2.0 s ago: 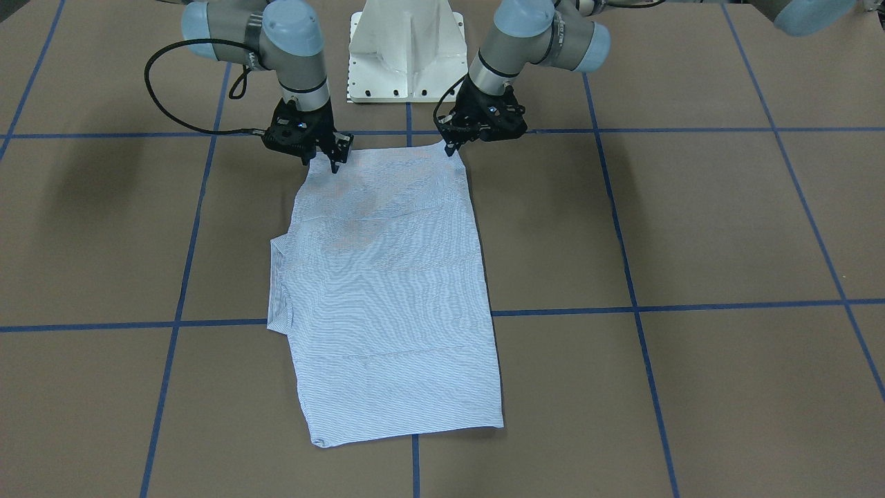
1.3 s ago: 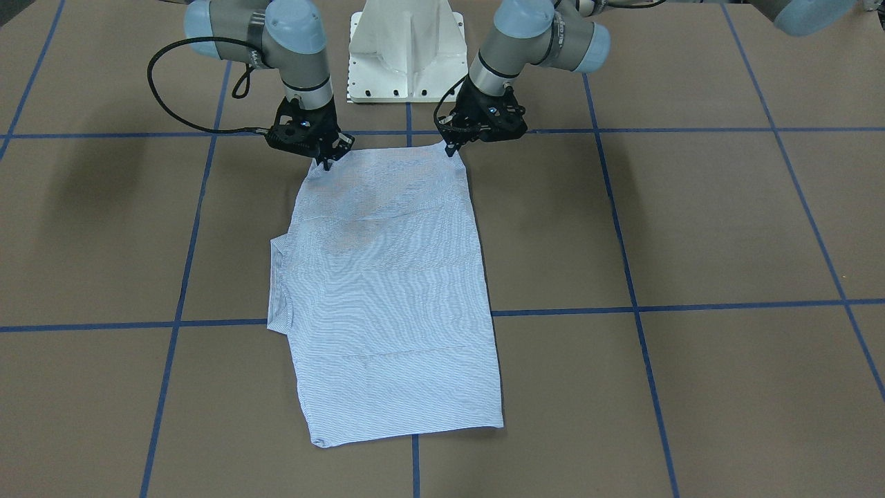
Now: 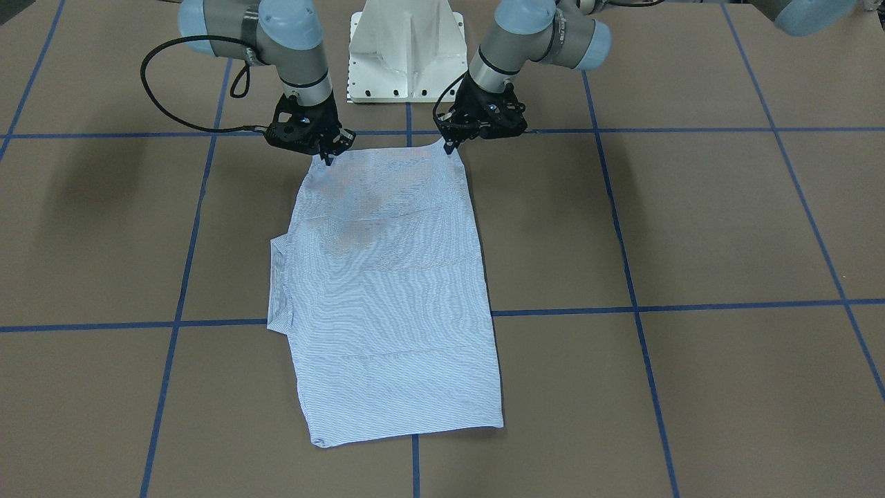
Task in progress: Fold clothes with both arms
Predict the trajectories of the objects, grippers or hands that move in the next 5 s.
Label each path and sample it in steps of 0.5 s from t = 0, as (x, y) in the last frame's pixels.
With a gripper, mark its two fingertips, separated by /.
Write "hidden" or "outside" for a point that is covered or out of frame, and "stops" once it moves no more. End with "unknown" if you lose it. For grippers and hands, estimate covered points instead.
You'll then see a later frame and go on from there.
light blue striped shirt: (389, 295) (395, 270) (406, 233) (420, 185) (431, 156) (436, 167) (440, 179) (445, 191) (451, 208) (451, 213) (451, 220)
robot's left gripper: (448, 149)/(447, 149) (443, 117)/(442, 117) (446, 70)/(446, 70) (464, 24)/(464, 24) (471, 2)/(471, 2) (473, 1)/(473, 1) (482, 51)/(481, 51) (512, 148)/(511, 148) (529, 209)/(528, 209) (544, 230)/(543, 230) (547, 244)/(547, 244)
robot's right gripper: (328, 160)/(327, 159) (329, 138)/(328, 138) (336, 101)/(336, 101) (341, 58)/(340, 58) (343, 27)/(342, 27) (344, 30)/(343, 30) (353, 73)/(352, 73) (357, 144)/(356, 144) (378, 201)/(377, 201) (387, 234)/(386, 233) (390, 256)/(389, 256)

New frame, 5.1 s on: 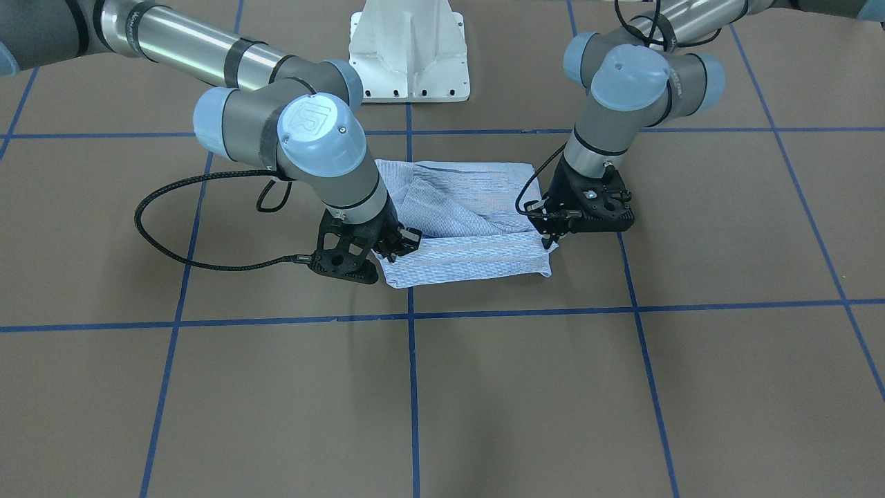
robot's left gripper: (548, 245)/(547, 245) (566, 245)/(537, 246) (606, 250)/(557, 252) (635, 260)/(584, 260) (697, 272)/(641, 272) (725, 277)/(667, 278) (723, 276)/(665, 276) stops
robot's right gripper: (391, 257)/(390, 257) (407, 263)/(377, 258) (434, 251)/(383, 245) (457, 249)/(407, 247) (480, 256)/(432, 259) (494, 281)/(446, 288) (501, 308)/(450, 316) (492, 272)/(440, 277) (478, 234)/(430, 225) (484, 208)/(440, 194) (478, 199)/(437, 184)

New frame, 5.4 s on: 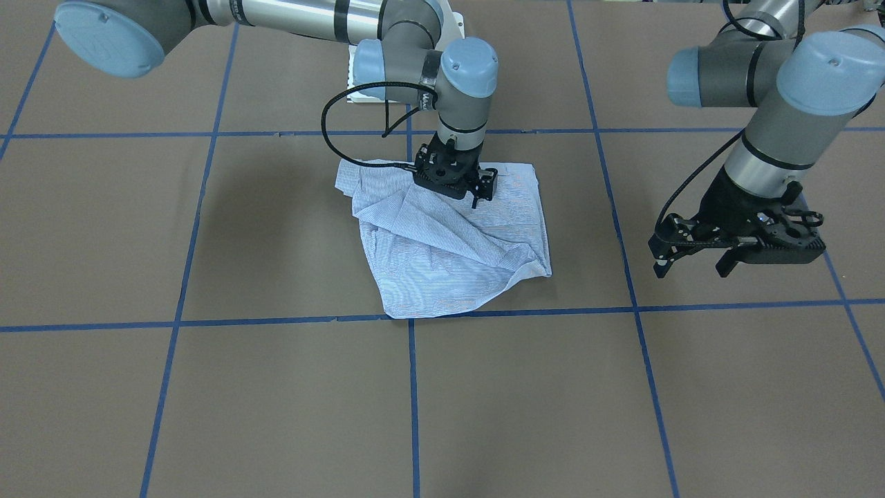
light blue striped shirt: (448, 234) (448, 234) (448, 234) (448, 234) (448, 234) (448, 234) (448, 234) (448, 234) (447, 238) (445, 245) (443, 252)
robot's right gripper: (472, 205)/(431, 190) (463, 228)/(419, 213) (458, 240)/(414, 225) (456, 239)/(416, 226) (440, 238)/(423, 232) (428, 230)/(420, 228) (428, 222)/(428, 222) (430, 230)/(429, 230) (417, 268)/(417, 268) (400, 295)/(400, 295) (390, 314)/(373, 310)

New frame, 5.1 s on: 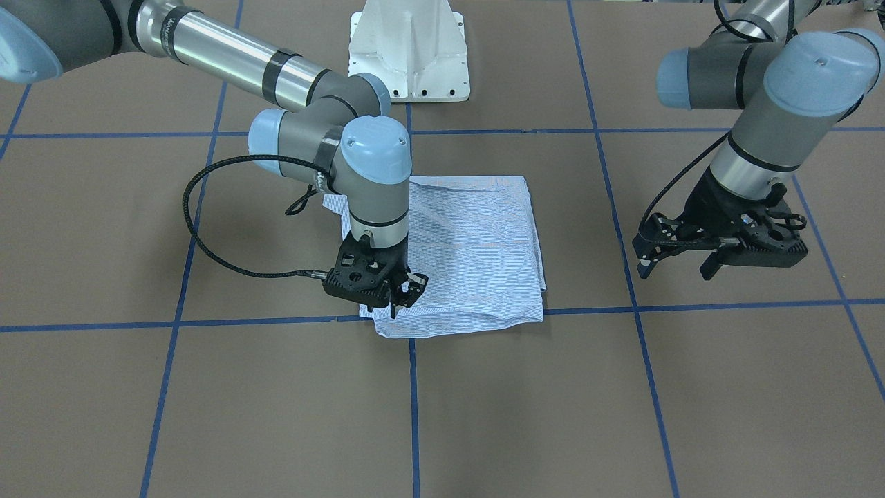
robot's left gripper: (700, 275)/(642, 273) (717, 271)/(658, 267) (823, 269)/(756, 260) outside outside outside outside outside outside outside outside
robot's right gripper: (388, 319)/(360, 312) (281, 323)/(218, 317) (93, 302)/(15, 307) outside outside outside outside outside outside stops

